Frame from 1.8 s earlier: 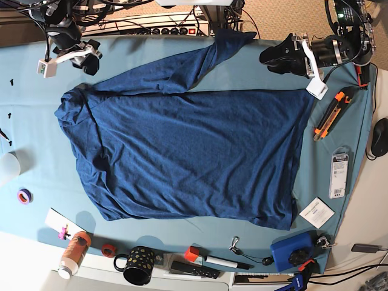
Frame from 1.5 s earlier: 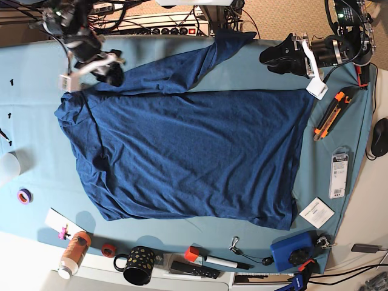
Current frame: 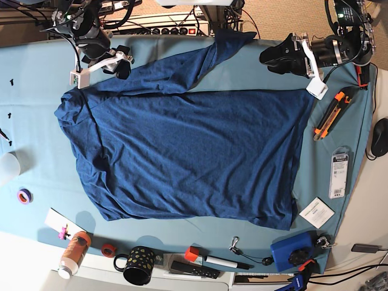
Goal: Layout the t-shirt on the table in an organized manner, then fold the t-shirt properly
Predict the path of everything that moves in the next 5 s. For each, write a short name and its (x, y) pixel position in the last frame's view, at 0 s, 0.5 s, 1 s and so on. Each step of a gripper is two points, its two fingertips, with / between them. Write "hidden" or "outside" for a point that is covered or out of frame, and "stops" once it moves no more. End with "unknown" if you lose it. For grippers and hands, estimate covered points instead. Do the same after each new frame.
robot's left gripper: (272, 71)/(264, 64) (272, 71)/(264, 64) (272, 71)/(264, 64) (272, 71)/(264, 64) (272, 70)/(264, 63) (243, 50)/(236, 41) (244, 50)/(236, 40) (245, 50)/(237, 41) (247, 62)/(238, 53) (247, 62)/(238, 53) (235, 51)/(227, 41)
robot's right gripper: (132, 71)/(121, 67) (126, 70)/(115, 66) (135, 80)/(126, 75) (142, 85)/(132, 81) (139, 80)/(138, 80) stops

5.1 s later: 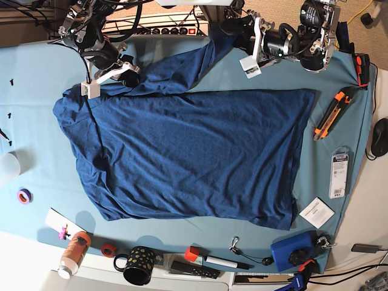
robot's left gripper: (230, 40)/(223, 28) (226, 39)/(226, 39) (210, 41)/(210, 40) (210, 48)/(210, 47) (210, 49)/(210, 48) (216, 59)/(216, 58) (221, 46)/(221, 45) (221, 49)/(221, 48) (227, 65)/(227, 64) (233, 83)/(233, 82) (233, 83)/(233, 82)
robot's right gripper: (140, 79)/(139, 79) (141, 79)/(140, 78) (146, 79)/(146, 79) (150, 61)/(149, 61) (147, 50)/(146, 50) (163, 54)/(162, 55) (169, 57)/(168, 58) (161, 77)/(160, 78) (158, 81)/(157, 82) (158, 81)/(157, 82) (170, 62)/(158, 71)

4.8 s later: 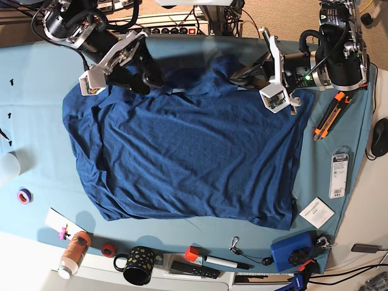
blue long-sleeved t-shirt: (189, 145) (189, 145) (189, 145) (189, 145) (189, 145) (189, 145) (189, 145) (189, 146) (190, 149) (191, 152) (191, 153)
robot's left gripper: (233, 83)/(233, 82) (233, 83)/(233, 82) (233, 84)/(233, 83) (233, 84)/(233, 83) (234, 84)/(234, 83) (232, 83)/(232, 82) (232, 83)/(232, 82) (232, 87)/(231, 86) (262, 119)/(261, 118) (270, 150)/(269, 149) (283, 159)/(282, 159)
robot's right gripper: (164, 77)/(151, 85) (155, 55)/(141, 60) (93, 79)/(81, 76) (99, 84)/(92, 78) (91, 77)/(84, 70) (100, 88)/(92, 81) (102, 86)/(102, 86) (106, 97)/(105, 97) (96, 125)/(96, 125) (91, 136)/(91, 136) (75, 134)/(74, 133)

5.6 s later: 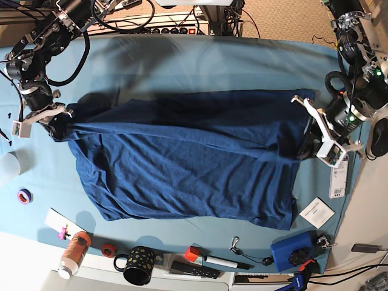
robot's left gripper: (299, 162)/(298, 161) (315, 142)/(314, 142) (320, 133)/(319, 132) (333, 140)/(317, 129) (308, 142)/(294, 132) (295, 138)/(281, 129) (280, 116)/(267, 107) (257, 106)/(244, 94) (252, 102)/(240, 89) (255, 98)/(243, 86) (255, 97)/(243, 85)
robot's right gripper: (66, 134)/(66, 134) (66, 130)/(66, 130) (66, 129)/(65, 129) (65, 129)/(65, 129) (68, 128)/(67, 128) (66, 141)/(55, 139) (50, 130)/(42, 128) (50, 99)/(43, 98) (65, 77)/(60, 73) (74, 88)/(73, 83) (70, 91)/(69, 84)

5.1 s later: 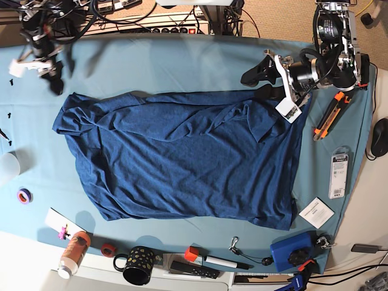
robot's left gripper: (256, 97)/(244, 85) (256, 97)/(244, 85) (256, 97)/(244, 85) (259, 97)/(246, 85) (258, 97)/(246, 85) (258, 97)/(246, 85) (258, 97)/(246, 85) (258, 97)/(246, 85) (258, 97)/(246, 85) (258, 97)/(246, 85) (291, 123)/(277, 116)
robot's right gripper: (66, 91)/(63, 84) (59, 89)/(55, 82) (83, 120)/(78, 114) (97, 117)/(88, 110) (75, 112)/(69, 103) (74, 106)/(67, 96) (82, 113)/(72, 102) (88, 112)/(78, 100) (82, 113)/(73, 100) (77, 112)/(76, 110) (75, 108)/(75, 107)

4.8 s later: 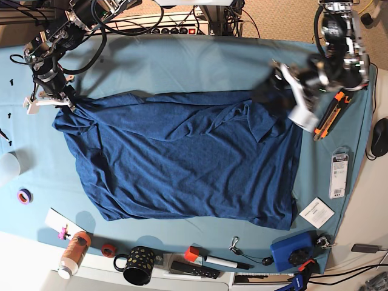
robot's left gripper: (265, 108)/(252, 98) (302, 111)/(286, 106) (306, 105)/(293, 106) (327, 105)/(314, 107) (318, 99)/(305, 101) (287, 99)/(276, 97) (304, 105)/(292, 105) (319, 102)/(307, 102) (302, 102)/(290, 102) (294, 99)/(294, 99) (294, 99)/(294, 99)

